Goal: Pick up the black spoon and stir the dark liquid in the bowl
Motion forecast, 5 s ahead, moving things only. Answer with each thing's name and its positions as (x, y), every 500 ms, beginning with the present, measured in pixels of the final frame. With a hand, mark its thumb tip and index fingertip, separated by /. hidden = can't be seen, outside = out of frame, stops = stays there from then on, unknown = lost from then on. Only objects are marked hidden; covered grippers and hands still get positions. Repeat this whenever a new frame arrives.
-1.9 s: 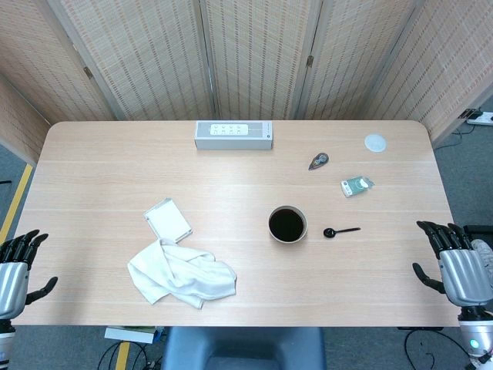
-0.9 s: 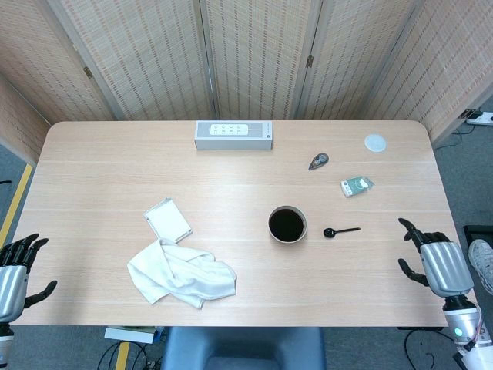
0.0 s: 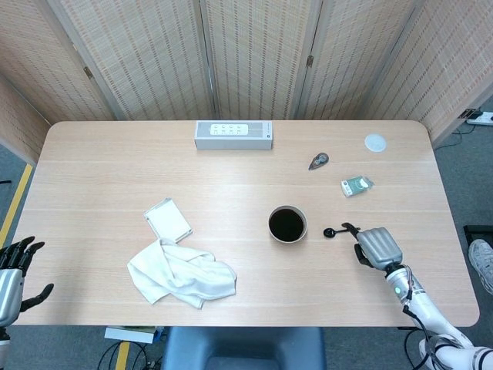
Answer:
black spoon: (340, 231) (340, 231) (339, 231) (335, 235) (331, 247) (337, 253) (337, 253) (337, 253) (334, 253) stops
right robot hand: (357, 245)/(342, 224) (345, 247)/(332, 230) (340, 248)/(327, 231) (342, 253)/(328, 235) (356, 255)/(343, 238) (352, 254)/(339, 233) (345, 271)/(335, 240) (335, 267)/(326, 243) (329, 261)/(320, 238) (327, 262)/(318, 244) (328, 263)/(321, 252)

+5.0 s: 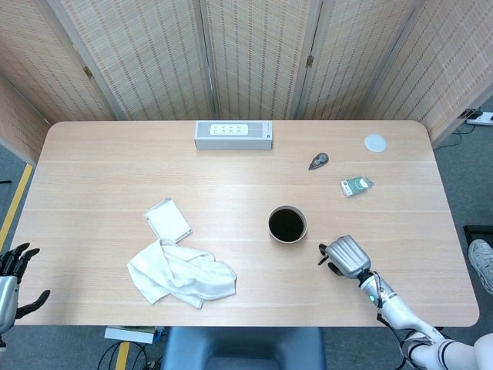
black spoon: (333, 252) (333, 252) (333, 251) (332, 249) (334, 249) (333, 245) (319, 233) (296, 226) (287, 223) (290, 224) (287, 220)
left robot hand: (49, 291)/(39, 250) (46, 293)/(36, 251) (45, 293)/(35, 251) (44, 293)/(34, 252) (45, 293)/(34, 252) (46, 292)/(36, 251) (47, 291)/(37, 249) (45, 292)/(34, 251) (42, 293)/(31, 252) stops
right robot hand: (329, 264)/(322, 253) (325, 260)/(318, 250) (323, 258)/(315, 249) (321, 258)/(313, 250) (321, 257)/(314, 249) (321, 252)/(316, 243) (309, 240)/(305, 232) (288, 232)/(284, 223) (277, 227)/(274, 218) (281, 228)/(278, 219) (278, 223)/(274, 214)

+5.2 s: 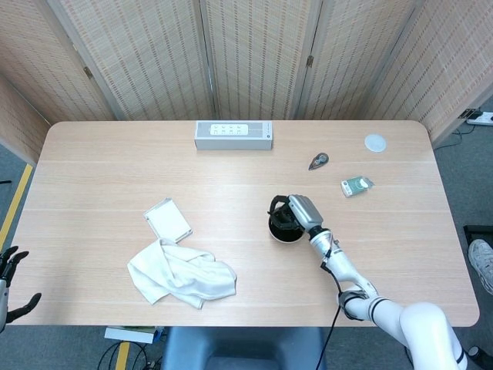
black spoon: (284, 218) (284, 227) (287, 222) (285, 224) (284, 225) (282, 222) (289, 226) (289, 219) (283, 227) (295, 224) (289, 223)
right robot hand: (274, 220)/(271, 211) (275, 231)/(271, 224) (279, 226)/(275, 217) (276, 228)/(273, 220) (275, 230)/(271, 222) (272, 225)/(268, 218) (280, 231)/(277, 222) (280, 220)/(278, 211) (274, 232)/(271, 225) (287, 227)/(284, 219) (281, 228)/(278, 219)

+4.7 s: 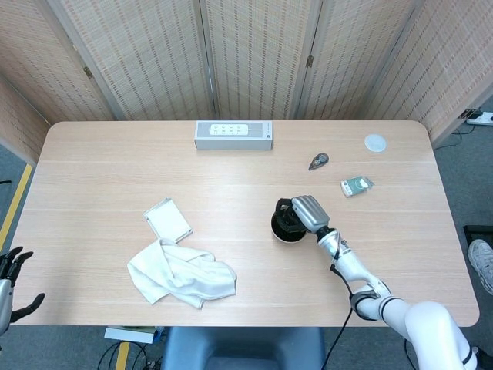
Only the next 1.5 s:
black spoon: (288, 219) (290, 226) (287, 229) (285, 230)
right robot hand: (280, 221)/(277, 212) (282, 232)/(278, 224) (286, 237)/(282, 212) (314, 231)/(307, 209)

